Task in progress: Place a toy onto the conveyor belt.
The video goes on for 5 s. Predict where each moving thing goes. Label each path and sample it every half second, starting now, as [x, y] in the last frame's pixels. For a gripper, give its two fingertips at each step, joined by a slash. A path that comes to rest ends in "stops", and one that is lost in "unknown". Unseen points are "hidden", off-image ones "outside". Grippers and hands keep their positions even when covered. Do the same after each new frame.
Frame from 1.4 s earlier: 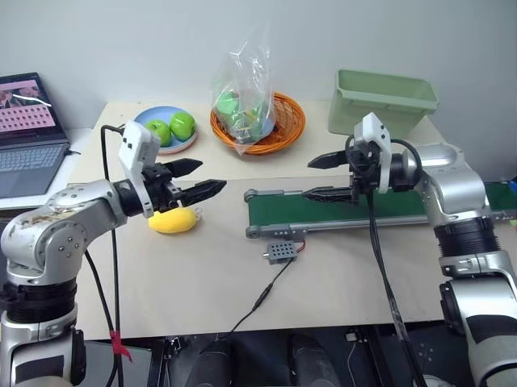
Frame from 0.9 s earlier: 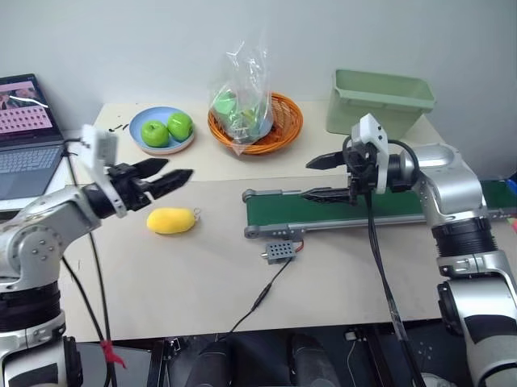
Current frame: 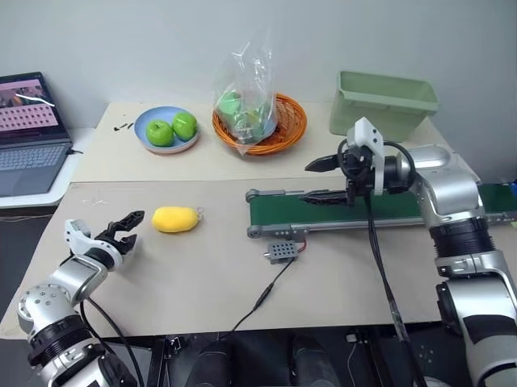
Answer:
yellow plush toy: [174, 219] [174, 219] [174, 219] [171, 206] [201, 164] [235, 178] [269, 192] [281, 195] [291, 200] [309, 202] [352, 201]
left gripper: [137, 235]/[145, 212] [151, 233]/[158, 209] [162, 230]/[170, 207] [162, 217]/[165, 202] [191, 163]/[203, 173] [231, 177]/[234, 187] [270, 191]/[266, 202] [262, 188]/[261, 206] [247, 185]/[251, 211] [231, 184]/[244, 216] [222, 179]/[238, 206]
right gripper: [305, 168]/[298, 198] [307, 167]/[301, 196] [310, 165]/[305, 195] [311, 165]/[305, 195] [306, 162]/[300, 192] [310, 164]/[303, 194] [313, 165]/[306, 196] [316, 166]/[307, 196] [318, 166]/[308, 196] [322, 166]/[311, 196] [322, 164]/[313, 194]

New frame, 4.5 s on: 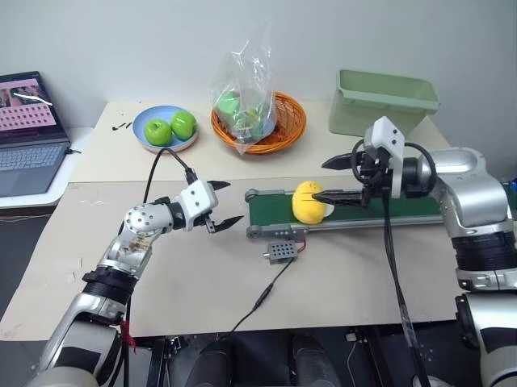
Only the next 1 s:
yellow plush toy: [309, 202] [352, 201] [396, 199]
left gripper: [231, 184]/[244, 216] [222, 179]/[238, 206] [213, 174]/[231, 196]

